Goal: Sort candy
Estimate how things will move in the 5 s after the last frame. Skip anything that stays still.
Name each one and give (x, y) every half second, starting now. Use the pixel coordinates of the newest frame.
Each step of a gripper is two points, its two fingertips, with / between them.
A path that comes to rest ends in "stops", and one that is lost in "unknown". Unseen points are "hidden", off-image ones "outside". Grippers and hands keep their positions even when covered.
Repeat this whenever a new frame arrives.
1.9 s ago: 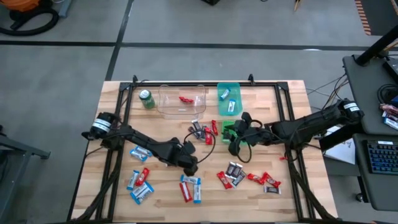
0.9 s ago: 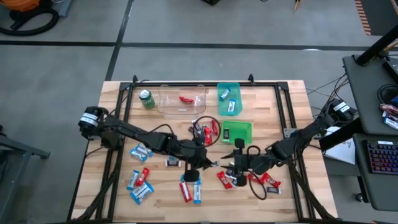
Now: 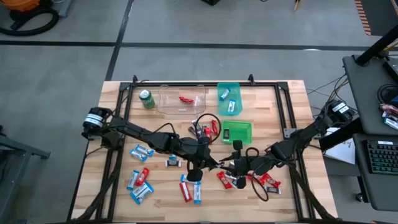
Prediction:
dark brown candy bar: (220, 164) (220, 156) (233, 129) hidden hidden hidden hidden (237, 134) hidden hidden (238, 134)
dark brown candy bar: (173, 164) (173, 164) (173, 164) (173, 164) hidden hidden hidden hidden hidden (197, 138) (200, 136)
robot's left gripper: (218, 165)/(218, 166) (212, 154)/(211, 160) (192, 140)/(194, 146) (183, 143)/(185, 148) (173, 158)/(174, 163) (171, 162)/(171, 167) (170, 161)/(170, 168) (170, 163)/(170, 167) (182, 156)/(181, 156) (198, 135)/(198, 136) (200, 136)/(200, 136)
robot's right gripper: (219, 165)/(219, 161) (221, 153)/(221, 153) (238, 129)/(238, 129) (236, 130)/(239, 127) (235, 130)/(239, 127) (234, 130)/(238, 127) (234, 130)/(238, 127) (234, 132)/(237, 128) (228, 140)/(231, 136) (209, 147)/(211, 141) (204, 140)/(207, 134)

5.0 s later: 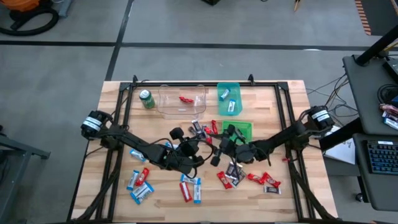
dark brown candy bar: (200, 136) (201, 136) (201, 136) (215, 128) hidden (234, 133) (234, 134) hidden hidden (235, 136) (235, 136)
robot's left gripper: (200, 136)/(200, 136) (201, 136)/(201, 136) (200, 136)/(201, 137) (198, 135)/(201, 140) (201, 141)/(203, 146) (194, 155)/(194, 159) (186, 151)/(186, 155) (181, 143)/(182, 147) (174, 130)/(176, 134) (169, 127)/(171, 131) (170, 128)/(171, 132)
robot's right gripper: (204, 140)/(207, 134) (203, 137)/(205, 135) (204, 136)/(204, 136) (219, 127)/(219, 127) (235, 128)/(235, 128) (233, 131)/(233, 130) (231, 132)/(236, 128) (222, 128)/(227, 123) (208, 130)/(212, 125) (205, 136)/(209, 131) (206, 136)/(209, 133)

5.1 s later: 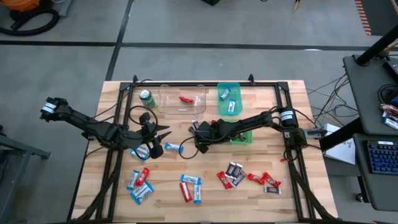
red candy bar: hidden hidden hidden (208, 136) (208, 136) (208, 137) (207, 147) (206, 160) (205, 173) (204, 161) (198, 133)
robot's left gripper: (170, 128)/(171, 132) (176, 140)/(176, 144) (185, 149)/(185, 153) (186, 149)/(186, 154) (186, 150)/(186, 154) (187, 149)/(187, 154) (191, 158)/(189, 167) (199, 164)/(196, 174) (202, 167)/(200, 172) (200, 162)/(200, 162) (197, 132)/(197, 132)
robot's right gripper: (207, 135)/(208, 134) (205, 136)/(205, 136) (209, 146)/(209, 145) (205, 144)/(207, 138) (206, 144)/(207, 139) (206, 141)/(206, 141) (205, 171)/(205, 171) (210, 178)/(210, 178) (210, 178)/(210, 178) (209, 166)/(209, 166) (218, 134)/(219, 129)

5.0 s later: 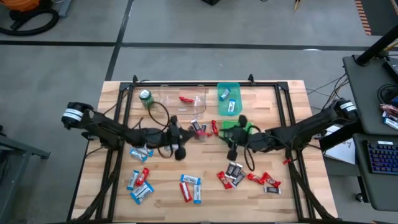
red candy bar: (198, 133) (186, 111) (173, 102) hidden hidden (169, 104) stops
robot's left gripper: (197, 132)/(197, 132) (174, 97)/(174, 97) (174, 95)/(175, 97) (178, 98)/(179, 101) (194, 126)/(195, 129) (196, 137)/(196, 141) (195, 147)/(195, 151) (195, 149)/(195, 153) (196, 154)/(195, 158) (194, 159)/(194, 163) (193, 160)/(193, 164)
robot's right gripper: (218, 134)/(219, 129) (220, 135)/(223, 128) (220, 140)/(223, 133) (226, 160)/(228, 155) (235, 168)/(238, 165) (237, 176)/(237, 171) (235, 175)/(233, 169) (234, 171)/(234, 170) (227, 152)/(227, 152) (233, 130)/(233, 130) (235, 130)/(236, 127)

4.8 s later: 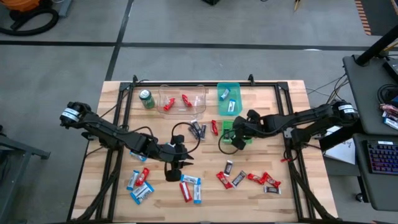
blue and white candy bar: (174, 147) (174, 147) (174, 147) (174, 147) (178, 146) (181, 145) (186, 144) (198, 146) (200, 148) (201, 150) (206, 138)
robot's left gripper: (193, 160)/(193, 164) (191, 160)/(191, 164) (179, 155)/(179, 158) (173, 148)/(173, 153) (171, 144)/(171, 150) (171, 147)/(171, 148) (188, 142)/(188, 142) (196, 146)/(196, 147) (198, 149)/(198, 150) (199, 151)/(199, 152) (193, 148)/(193, 153)
robot's right gripper: (236, 129)/(236, 128) (232, 131)/(235, 126) (231, 134)/(233, 129) (230, 134)/(232, 129) (227, 134)/(229, 129) (226, 133)/(228, 128) (213, 143)/(215, 138) (205, 144)/(206, 138) (204, 151)/(204, 144) (205, 150)/(205, 150) (211, 136)/(211, 136)

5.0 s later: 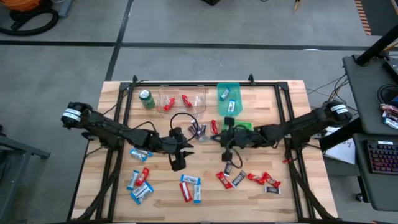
blue and white candy bar: (206, 138) (222, 114) (231, 99) hidden hidden (234, 100) stops
blue and white candy bar: (190, 180) (190, 180) (190, 180) (190, 180) (190, 180) (190, 179) (189, 177) (189, 176) (190, 173) (192, 151) (195, 145)
robot's left gripper: (193, 148)/(193, 153) (192, 146)/(193, 151) (191, 146)/(191, 152) (188, 147)/(189, 152) (185, 154)/(185, 159) (186, 168)/(186, 174) (190, 171)/(189, 180) (190, 174)/(189, 182) (190, 174)/(190, 176) (192, 143)/(193, 146) (194, 144)/(195, 146)
robot's right gripper: (211, 136)/(211, 136) (234, 97)/(234, 97) (234, 92)/(234, 91) (232, 93)/(235, 90) (226, 104)/(228, 101) (221, 130)/(222, 126) (222, 146)/(223, 142) (222, 146)/(223, 142) (221, 146)/(222, 142) (205, 146)/(206, 142) (199, 145)/(201, 141)

